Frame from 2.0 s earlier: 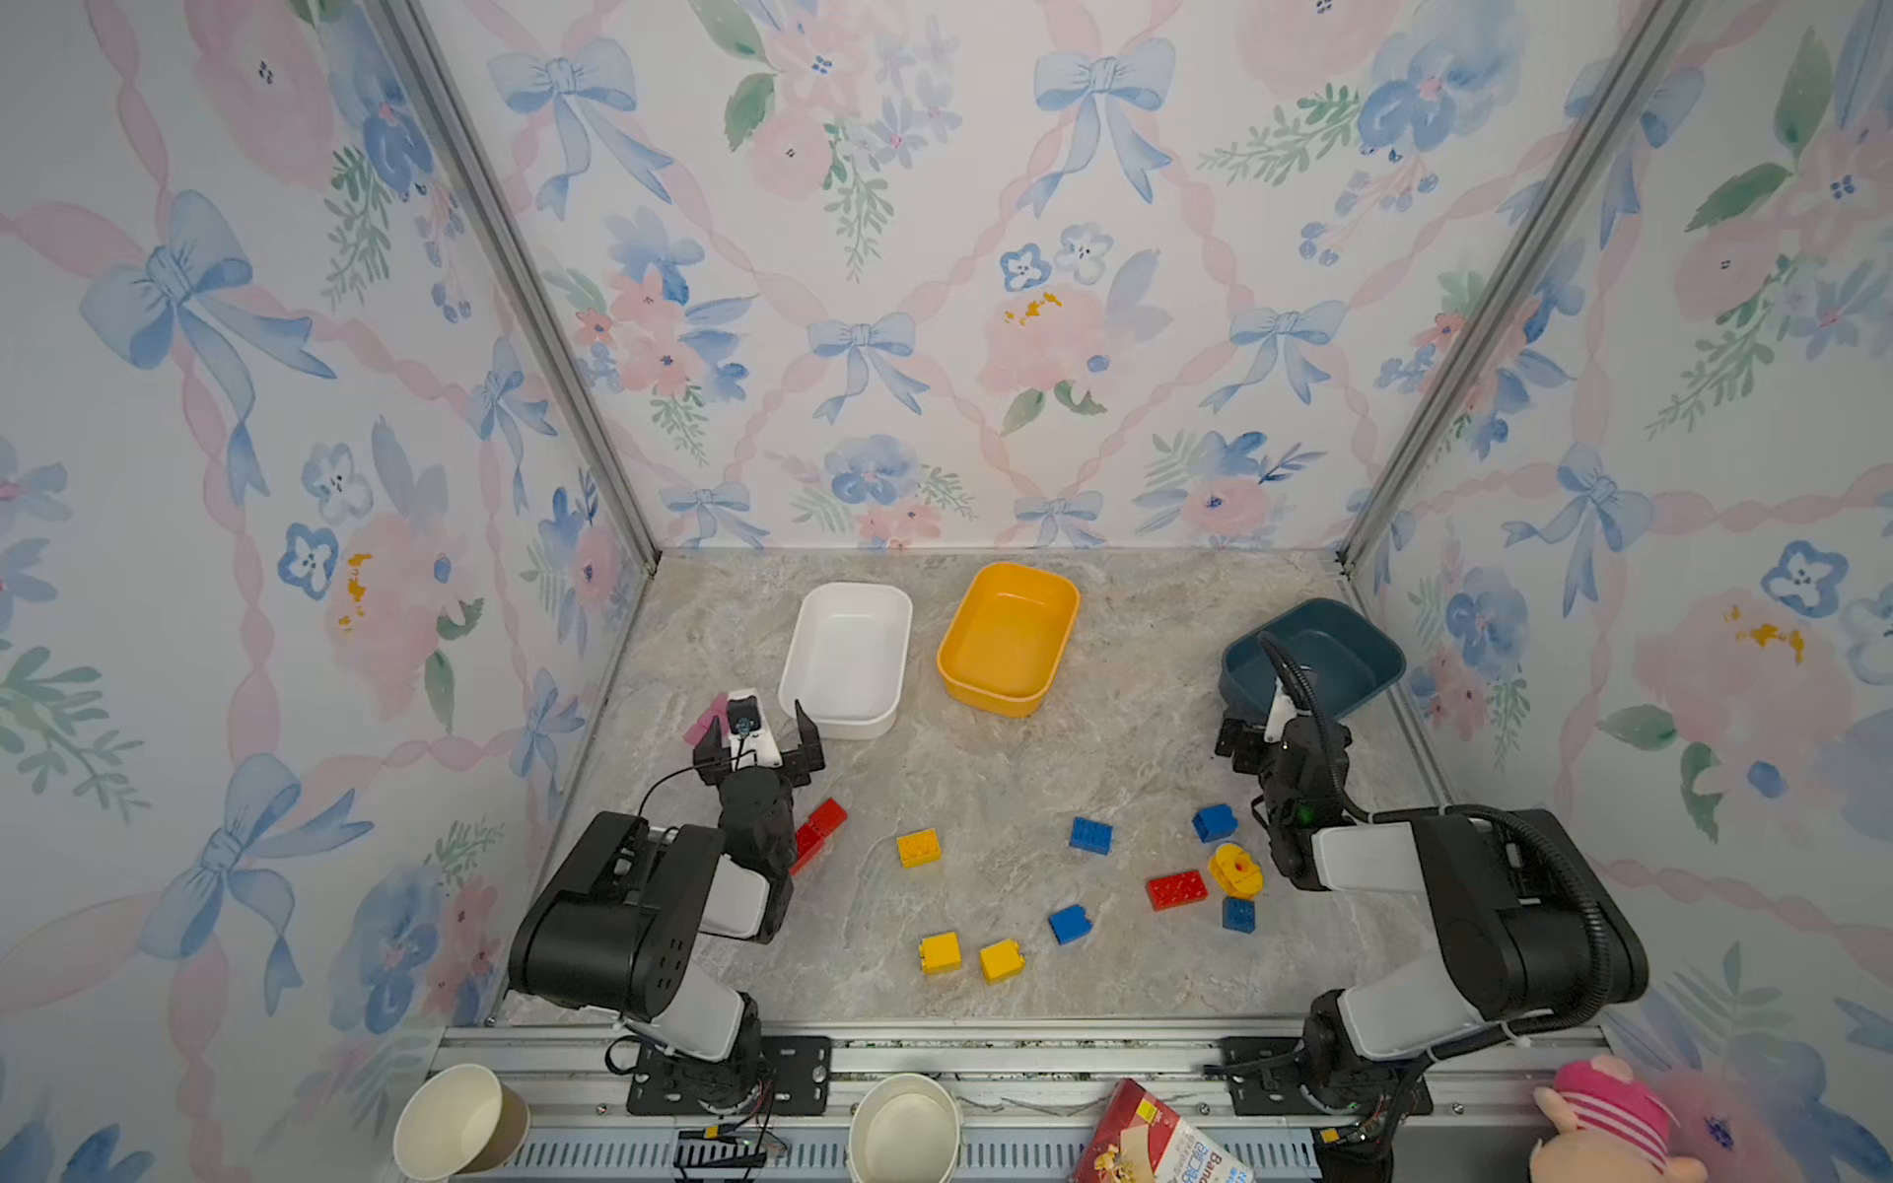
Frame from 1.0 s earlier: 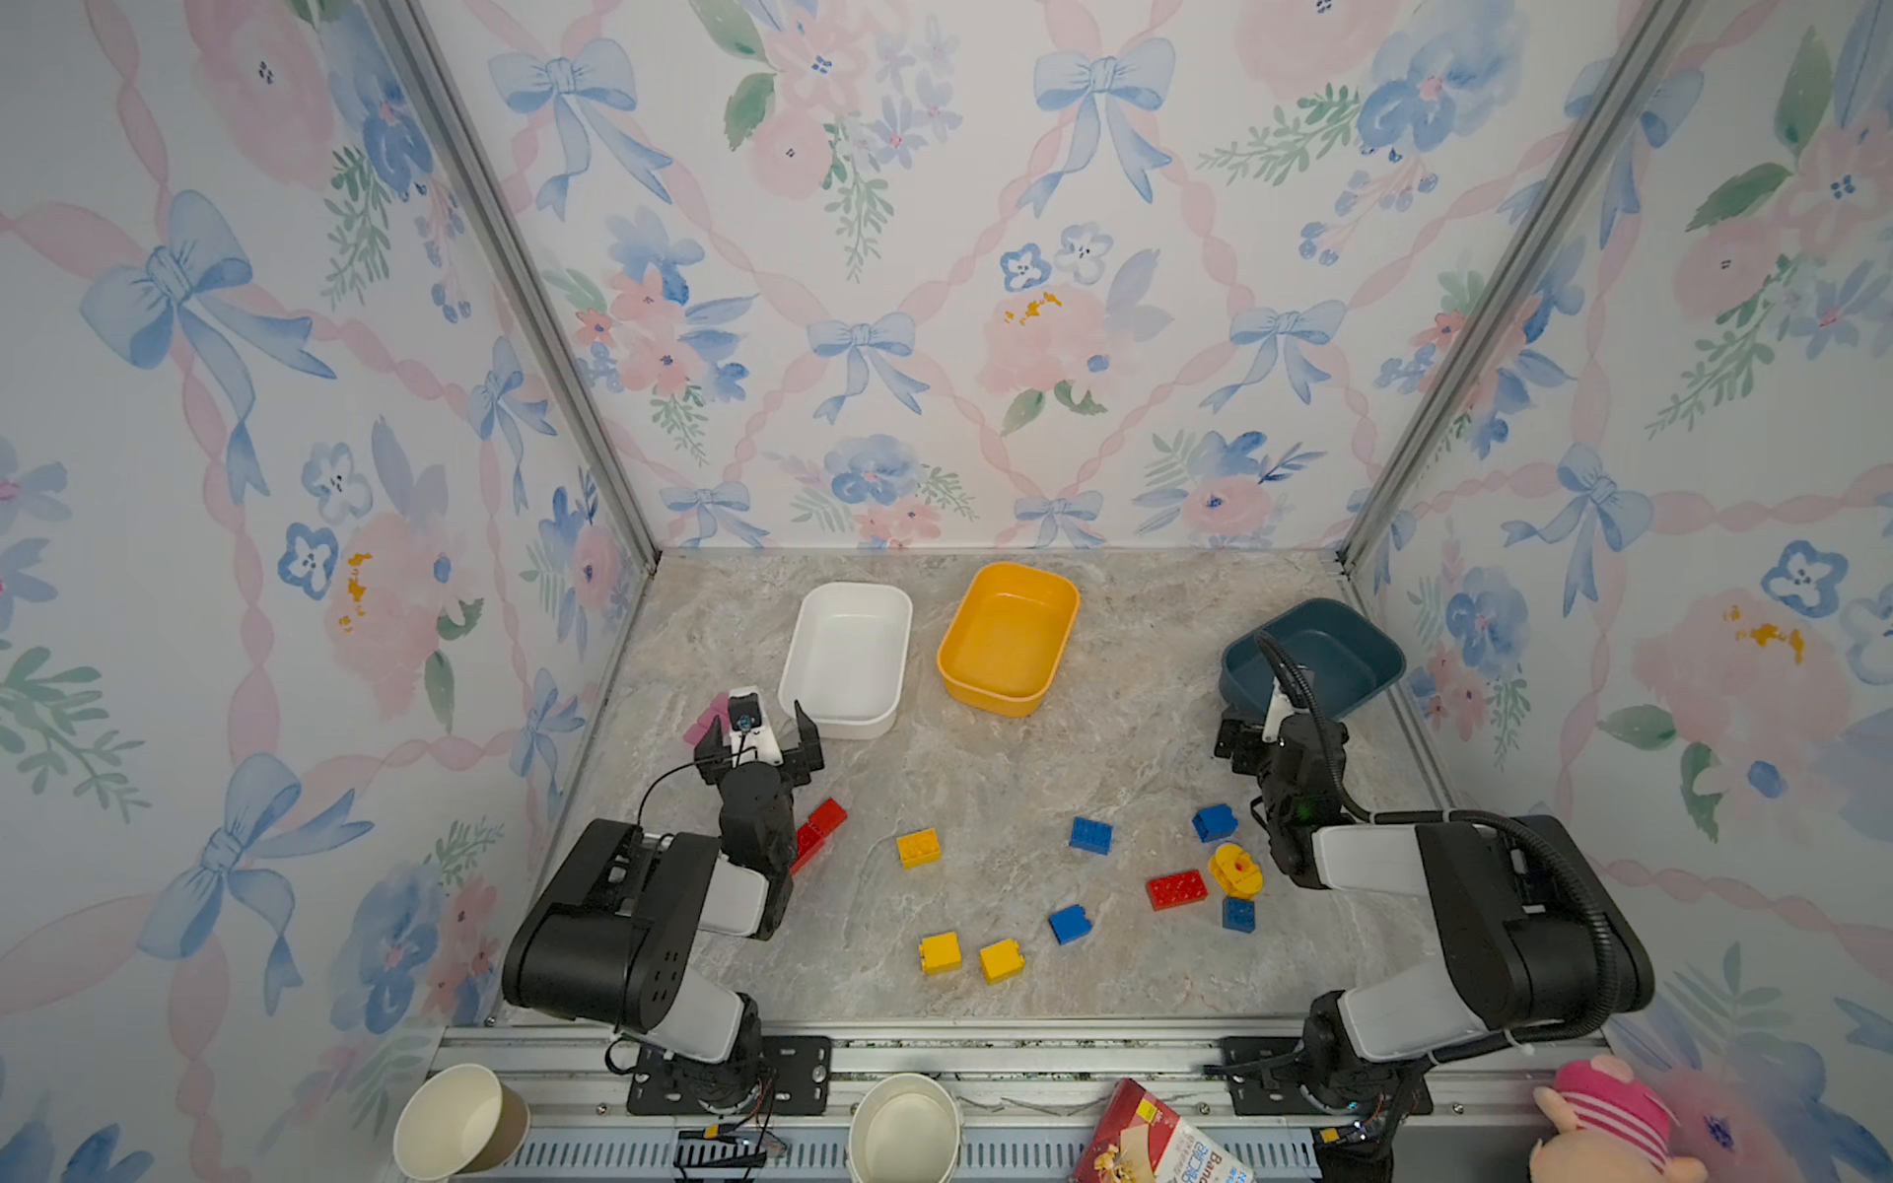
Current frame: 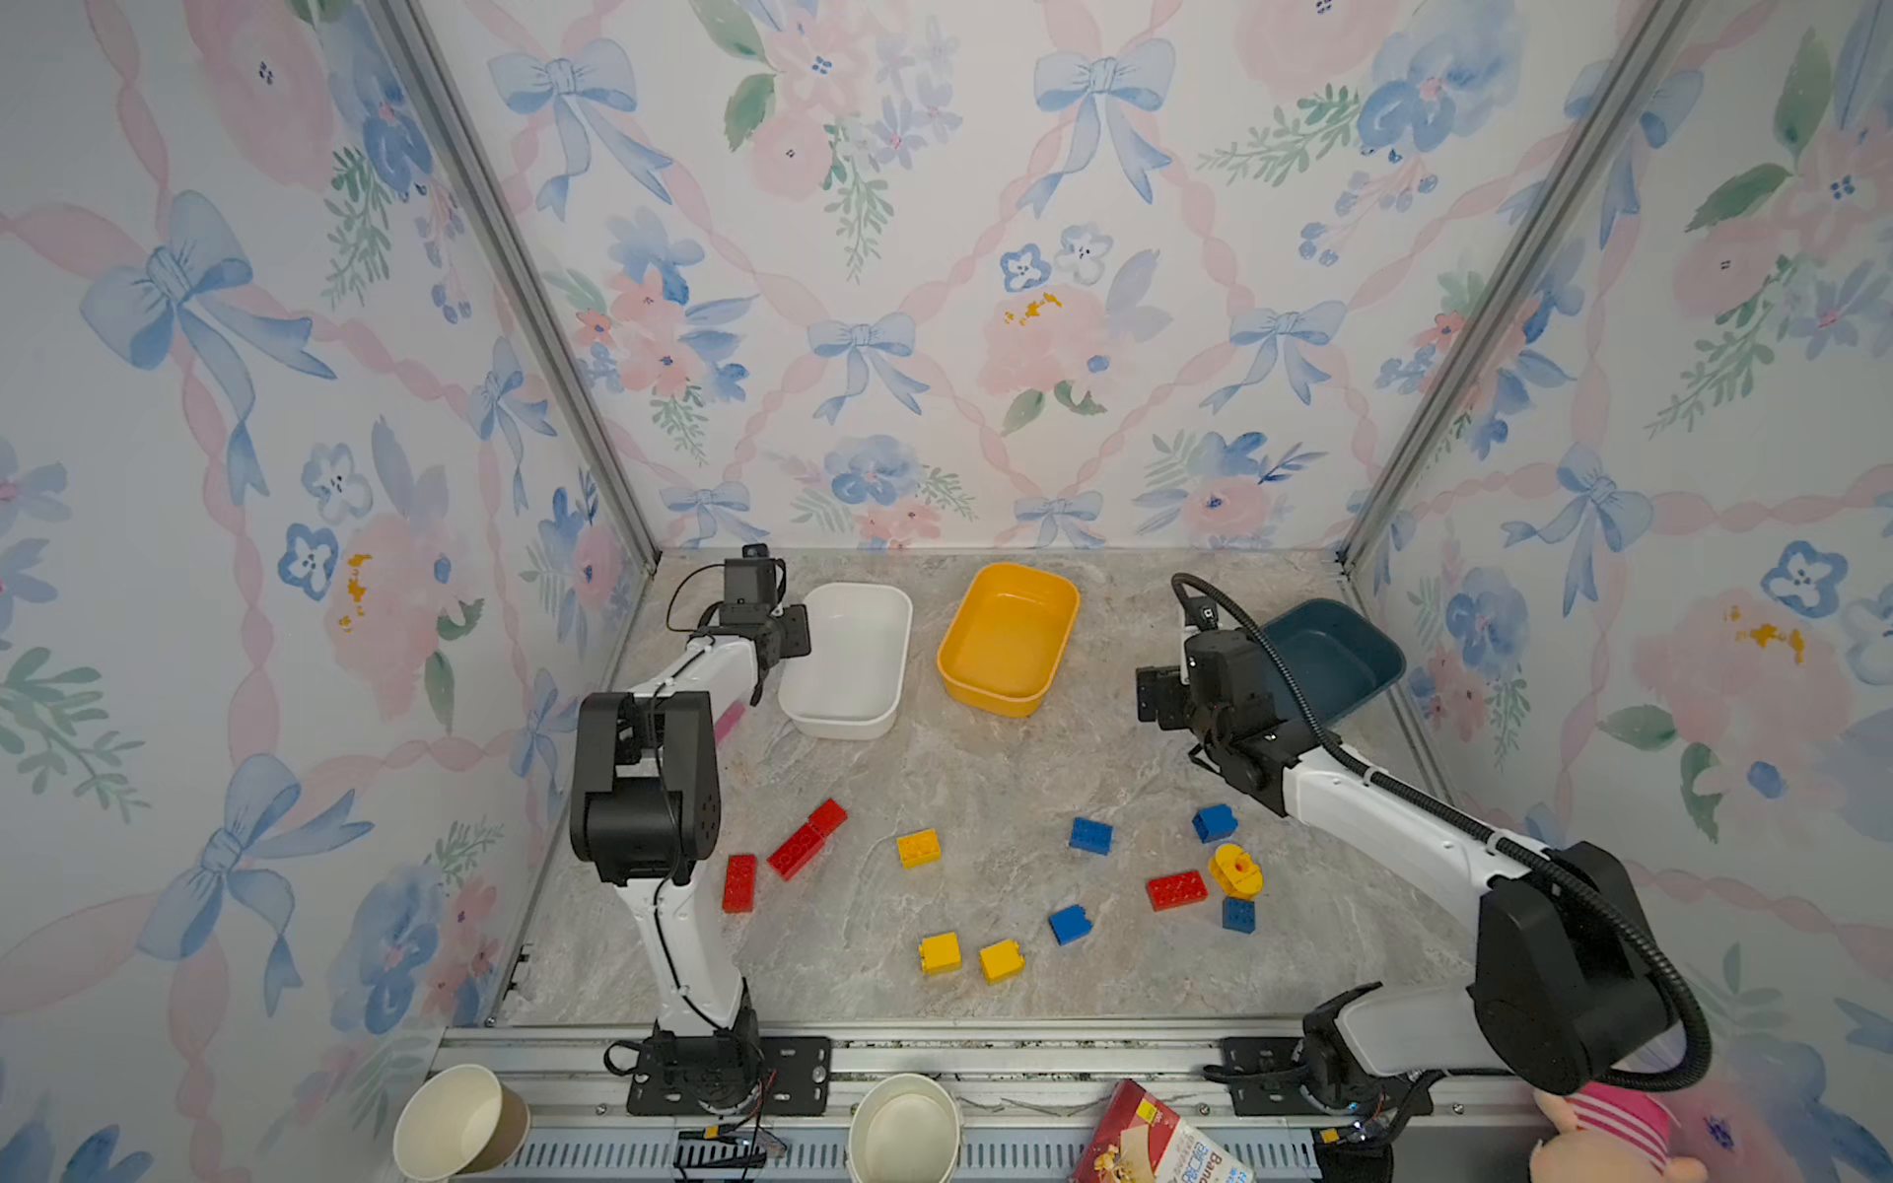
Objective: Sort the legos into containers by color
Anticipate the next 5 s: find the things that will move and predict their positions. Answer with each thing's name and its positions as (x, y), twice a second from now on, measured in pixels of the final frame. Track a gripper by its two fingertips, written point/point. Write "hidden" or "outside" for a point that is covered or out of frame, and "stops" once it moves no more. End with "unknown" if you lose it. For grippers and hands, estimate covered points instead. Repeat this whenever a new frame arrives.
white bin: (846, 657) (846, 657) (884, 660) (911, 671) stops
yellow bin: (1009, 639) (1009, 639) (1012, 639) (1029, 639) (1030, 639) (1033, 642) (1036, 650) (1035, 663) stops
robot's left gripper: (757, 630)/(800, 625) (790, 645)/(814, 642) (836, 656)/(846, 655) (859, 673)/(869, 673) (838, 665)/(867, 663) (829, 652)/(870, 648) (826, 652)/(874, 647) stops
robot's right gripper: (1146, 672)/(1221, 665) (1136, 676)/(1211, 667) (1128, 682)/(1202, 672) (1098, 658)/(1168, 647) (1070, 647)/(1132, 641) (1084, 657)/(1114, 656) (1095, 662)/(1099, 662) (1088, 678)/(1093, 677) (1082, 690)/(1087, 689) (1090, 675)/(1131, 678) (1256, 661)/(1317, 694)

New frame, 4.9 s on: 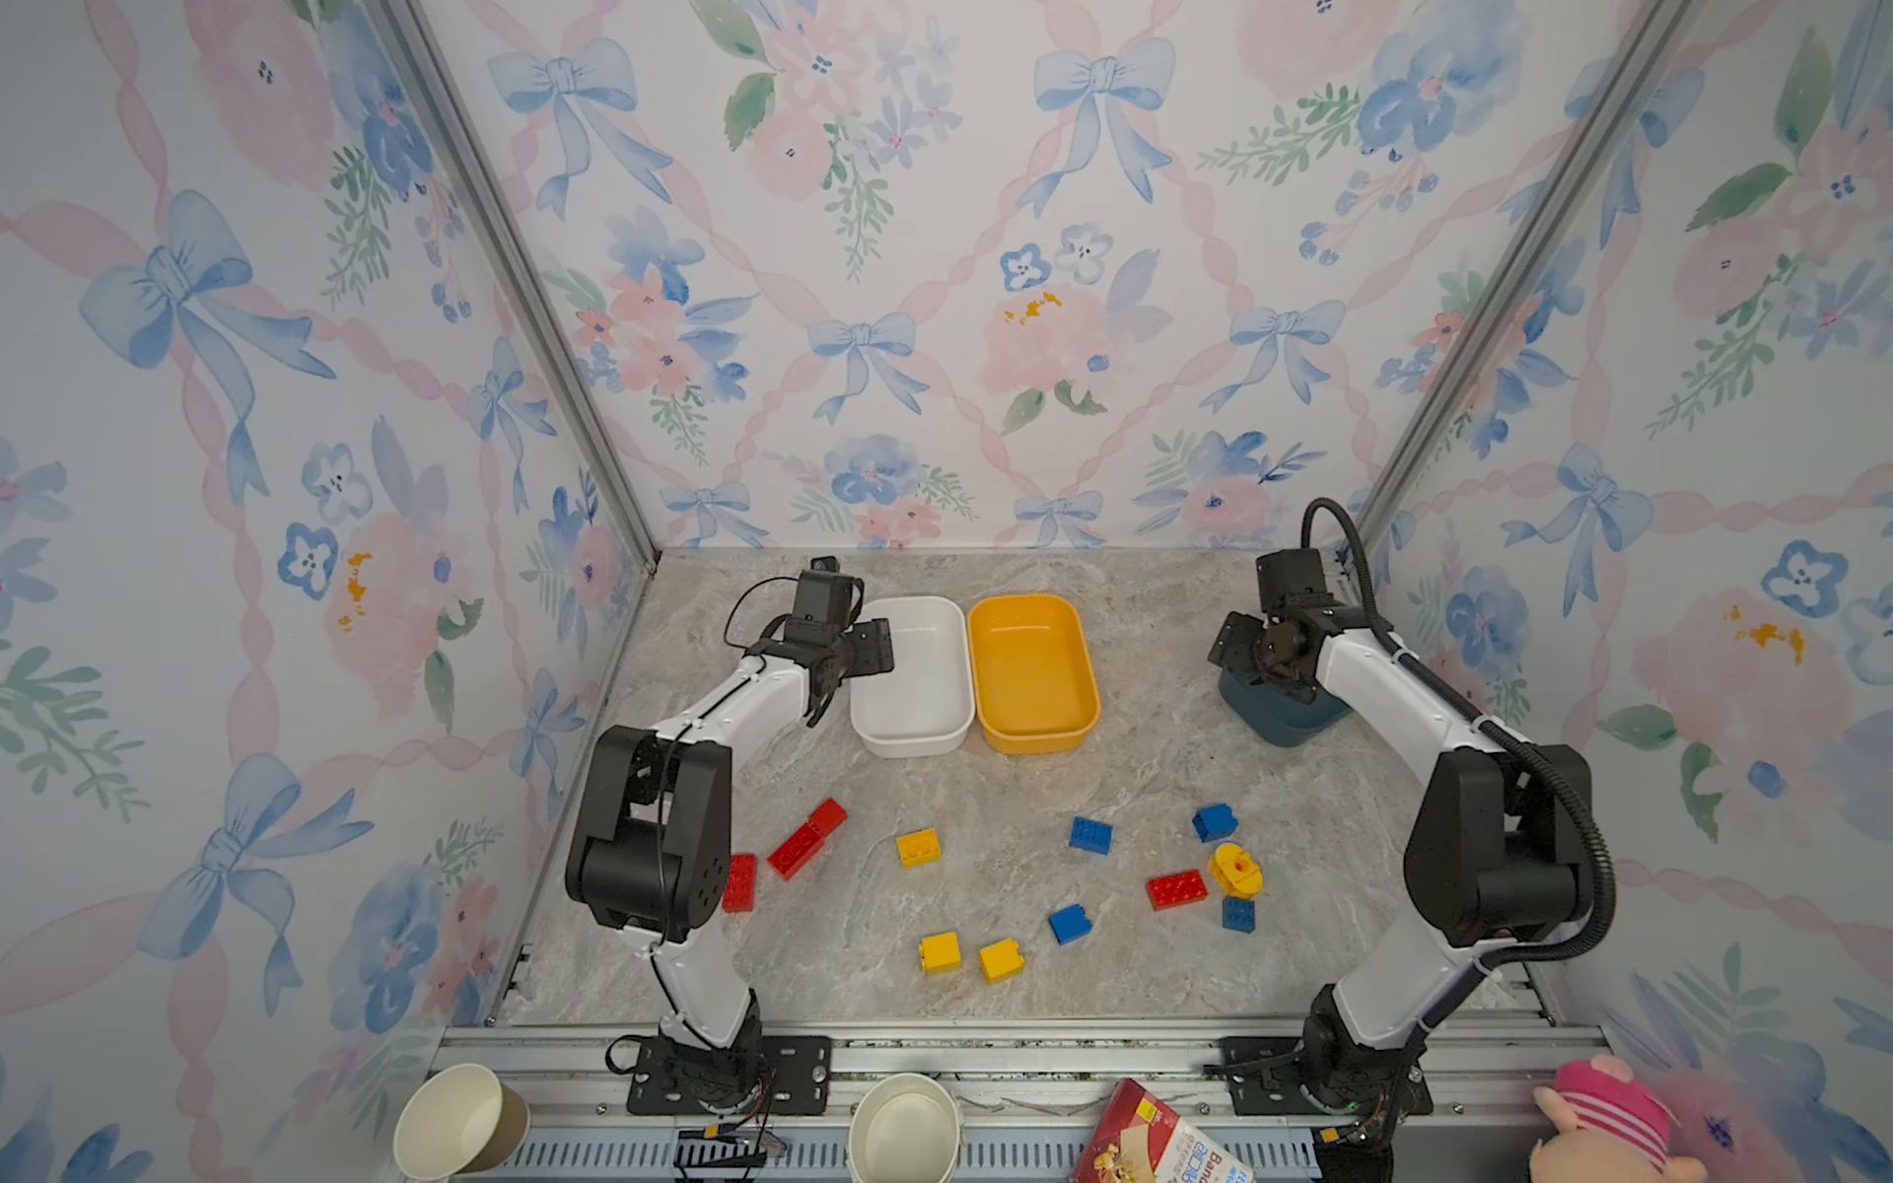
dark teal bin: (1307, 671) (1302, 671) (1286, 668) (1236, 658) (1191, 659) (1162, 664) (1147, 666) stops
robot's left gripper: (824, 648)/(884, 641) (827, 649)/(890, 639) (825, 647)/(888, 637) (823, 649)/(886, 639) (826, 653)/(890, 643) (827, 653)/(893, 643) (827, 654)/(892, 644) (826, 656)/(891, 646) (823, 654)/(889, 642) (820, 672)/(886, 659) (820, 706)/(885, 693)
robot's right gripper: (1224, 650)/(1284, 677) (1311, 691)/(1358, 728) (1311, 715)/(1324, 725) (1278, 704)/(1282, 706) (1234, 688)/(1238, 689) (1209, 688)/(1213, 688) (1197, 689)/(1201, 689) (1181, 702)/(1210, 699) (1204, 711)/(1263, 717) (1195, 799)/(1260, 809) (1182, 817)/(1239, 819)

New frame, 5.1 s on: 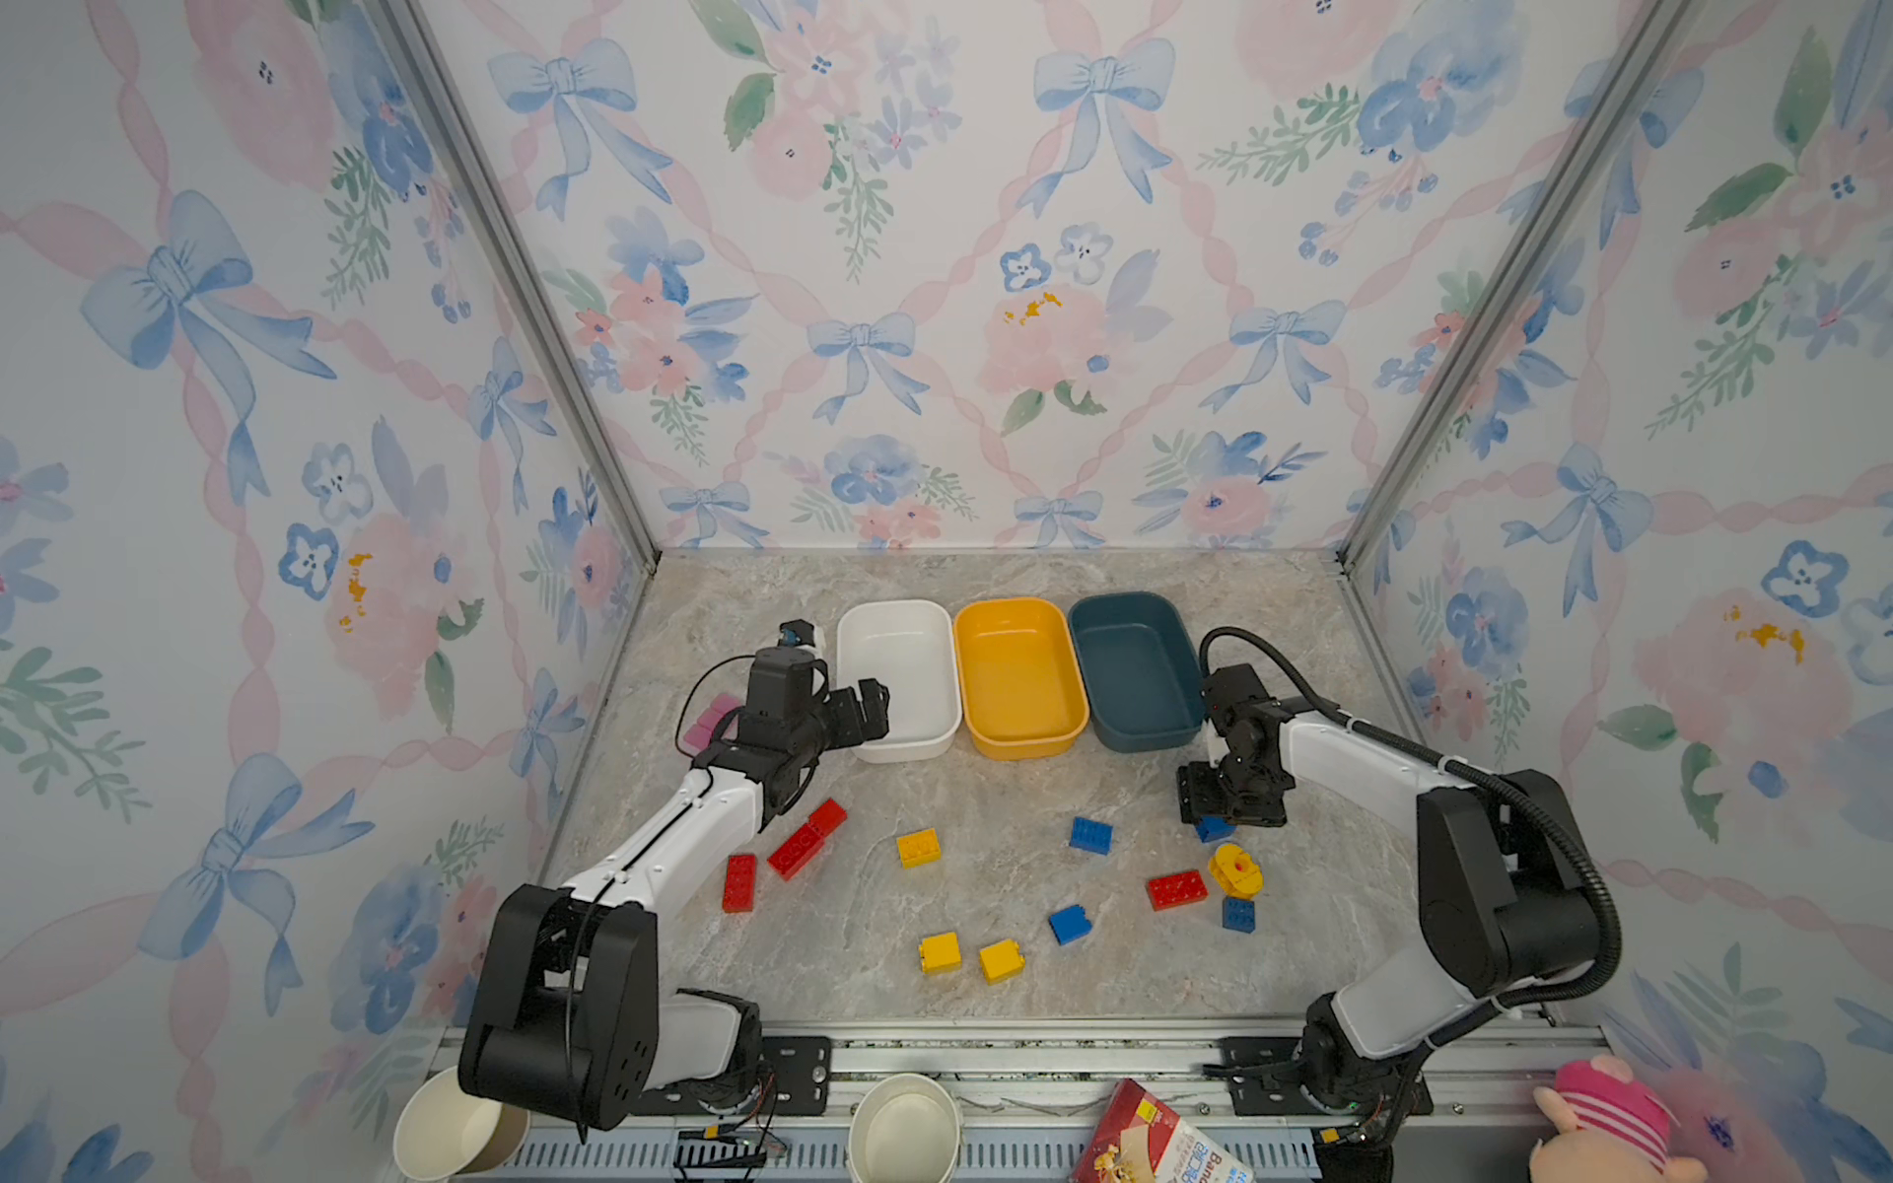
blue lego brick: (1216, 822) (1210, 822) (1207, 797) hidden (1154, 698) stops
robot's left gripper: (820, 706)/(886, 694) (822, 710)/(887, 697) (821, 713)/(885, 699) (821, 728)/(885, 715) (817, 743)/(881, 728) (817, 747)/(881, 731) (828, 763)/(891, 747) (877, 808)/(940, 797) (891, 836)/(955, 828) (893, 847)/(954, 840) (907, 848)/(945, 844)
robot's right gripper: (1184, 817)/(1239, 820) (1192, 820)/(1223, 820) (1189, 798)/(1221, 799) (1159, 680)/(1190, 682) (1137, 684)/(1174, 686) (1134, 681)/(1180, 683) (1130, 675)/(1190, 679) (1137, 709)/(1205, 712) (1142, 728)/(1215, 734) stops

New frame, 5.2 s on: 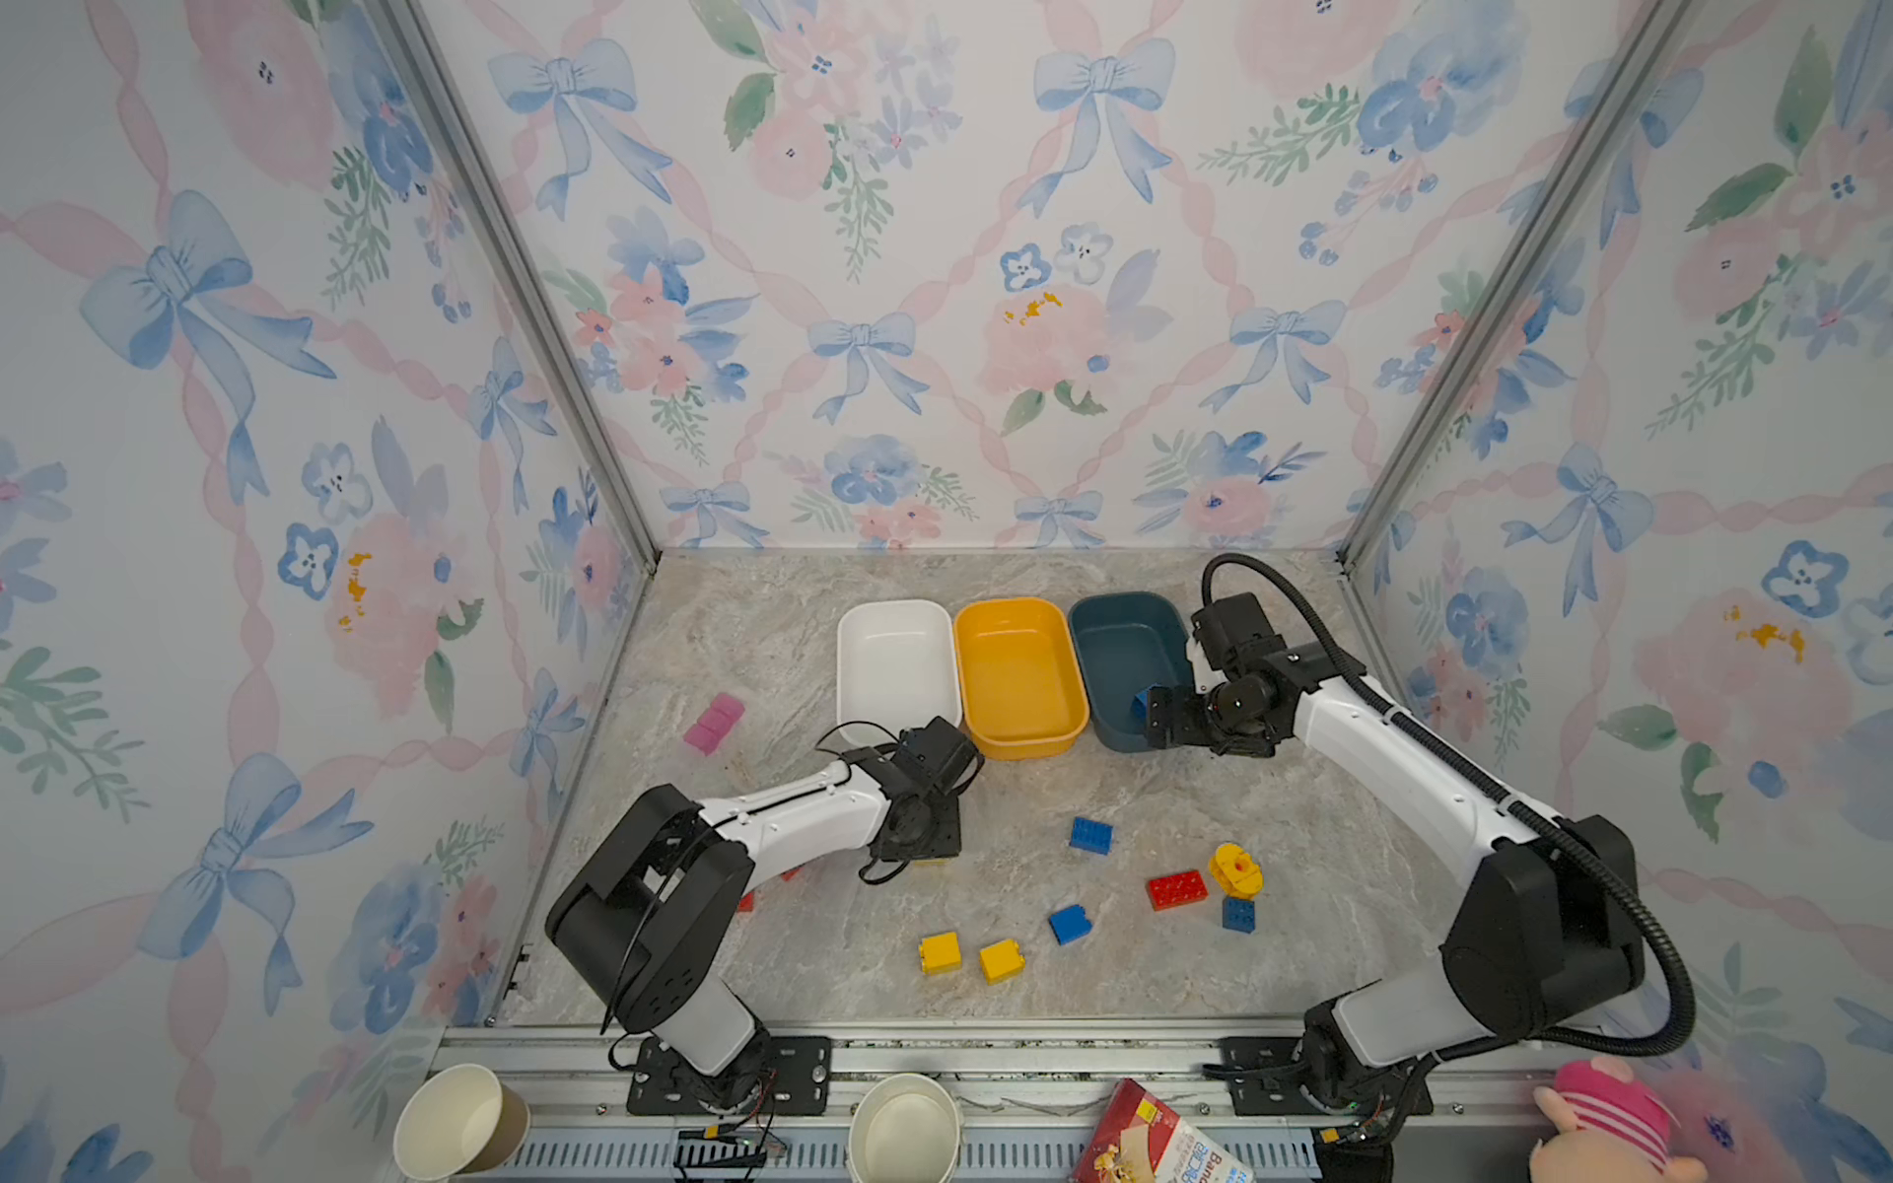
yellow lego brick: (917, 846) hidden hidden hidden hidden (1023, 713) (1023, 713) (1023, 713) (1023, 713) (1023, 713) hidden
red lego brick: (1174, 887) (1174, 887) (1174, 887) (1174, 887) (1174, 887) (1174, 887) (1174, 887) (1171, 886) (1157, 871) (1095, 813) (999, 734)
robot's left gripper: (912, 844)/(948, 841) (965, 784)/(999, 782) (1024, 681)/(1058, 681) (1002, 683)/(1038, 684) (997, 685)/(1050, 686) (990, 673)/(1049, 673) (933, 719)/(997, 716) (896, 752)/(963, 745) (880, 761)/(948, 751) (850, 786)/(916, 770) (845, 792)/(911, 773)
robot's right gripper: (1146, 732)/(1219, 739) (1152, 735)/(1225, 744) (1154, 736)/(1228, 747) (1155, 737)/(1229, 749) (1154, 739)/(1228, 754) (1138, 793)/(1212, 819) (1145, 846)/(1211, 894) (1147, 859)/(1191, 906) (1155, 875)/(1173, 895) (1086, 795)/(1109, 808) (977, 722)/(1000, 726)

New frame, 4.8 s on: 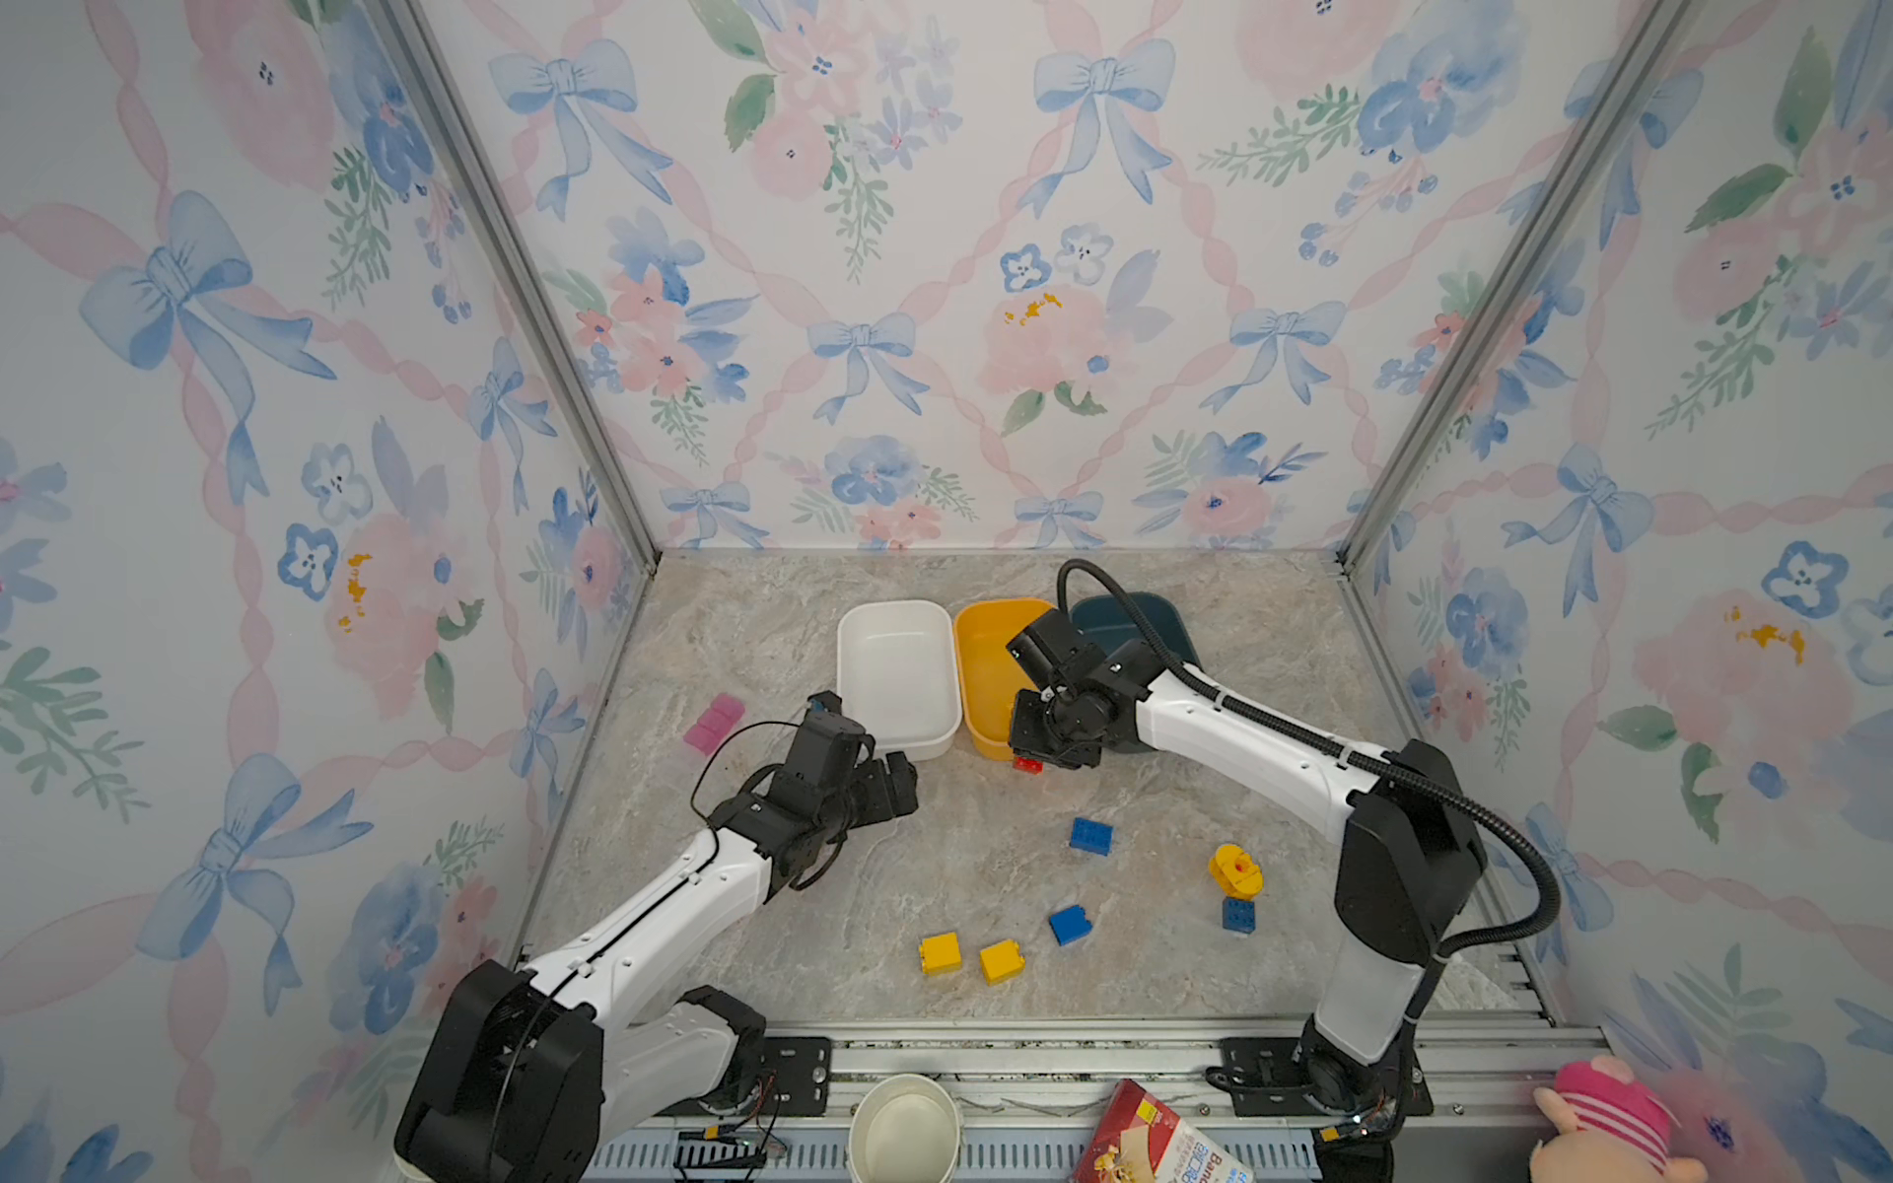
red lego brick: (1029, 754) (954, 704) (913, 691) (879, 713) stops
red lego brick: hidden hidden hidden hidden (796, 852) (795, 853) (793, 855) (819, 867) (834, 867) (839, 839) hidden
robot's left gripper: (847, 791)/(913, 773) (844, 797)/(910, 778) (845, 798)/(911, 777) (838, 800)/(905, 777) (804, 801)/(874, 776) (773, 815)/(844, 791) (783, 841)/(850, 820) (812, 859)/(871, 844) (824, 861)/(852, 854) (830, 845)/(852, 839) (861, 716)/(883, 710)
robot's right gripper: (1016, 744)/(1039, 750) (937, 699)/(958, 701) (897, 684)/(926, 687) (888, 685)/(929, 686) (919, 686)/(971, 685) (973, 714)/(1031, 715) (984, 701)/(1044, 703) (994, 708)/(1056, 712) (1005, 712)/(1066, 719) (1014, 709)/(1075, 718) (1024, 708)/(1085, 719)

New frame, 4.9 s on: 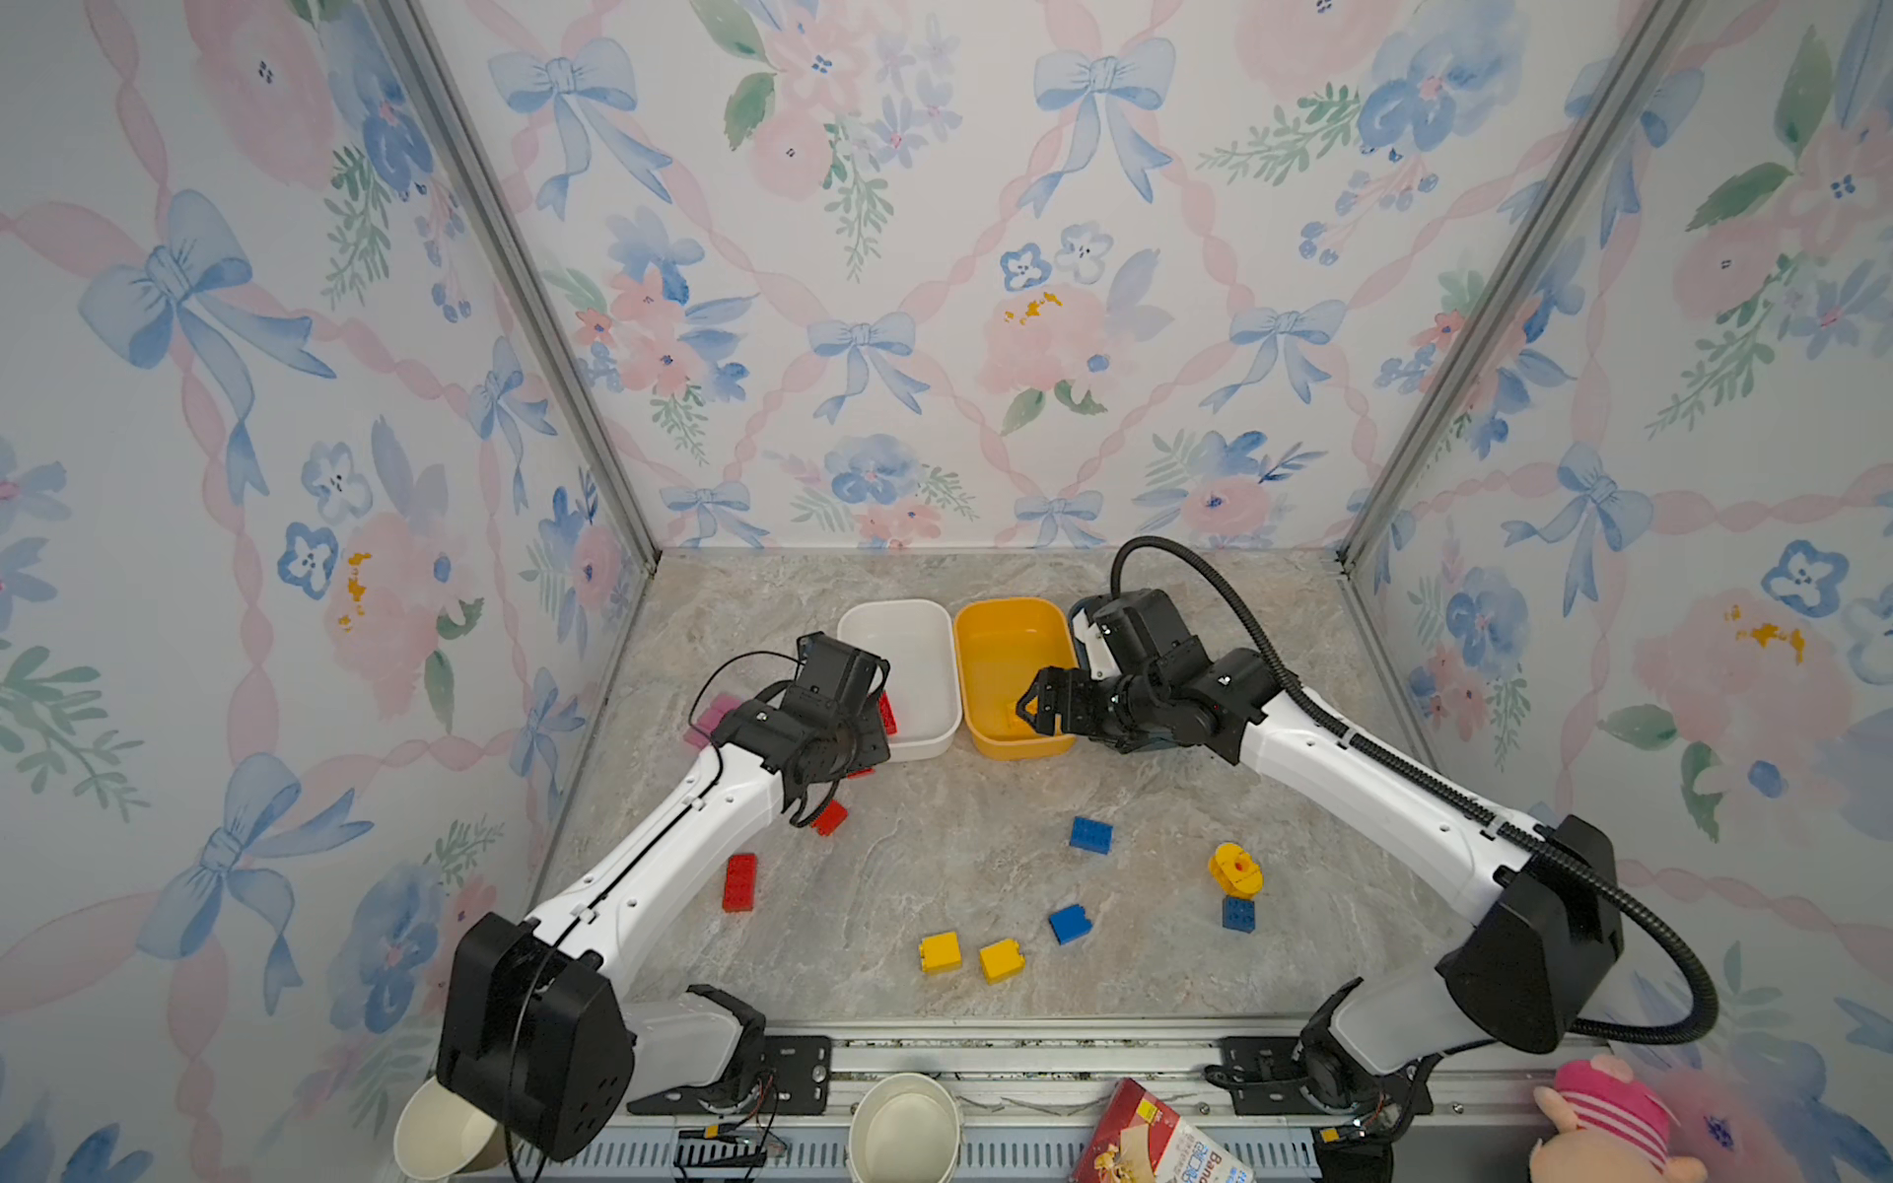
blue lego brick: (1092, 837) (1092, 837) (1092, 837) (1092, 837) (1092, 837) hidden hidden hidden hidden hidden (1121, 716)
robot's left gripper: (845, 744)/(867, 738) (903, 664)/(924, 661) (894, 671)/(935, 666) (884, 666)/(936, 657) (868, 693)/(930, 679) (875, 717)/(938, 701) (879, 717)/(942, 700) (883, 719)/(946, 702) (883, 725)/(947, 707) (882, 733)/(947, 716) (878, 740)/(944, 723)
robot's right gripper: (1020, 707)/(1081, 718) (1037, 700)/(1098, 713) (1049, 706)/(1111, 721) (1064, 752)/(1129, 765) (1049, 816)/(1117, 828) (1060, 838)/(1119, 851) (1063, 833)/(1115, 846) (1070, 834)/(1107, 842) (1082, 801)/(1119, 810) (1126, 687)/(1162, 700) (1098, 694)/(1139, 708)

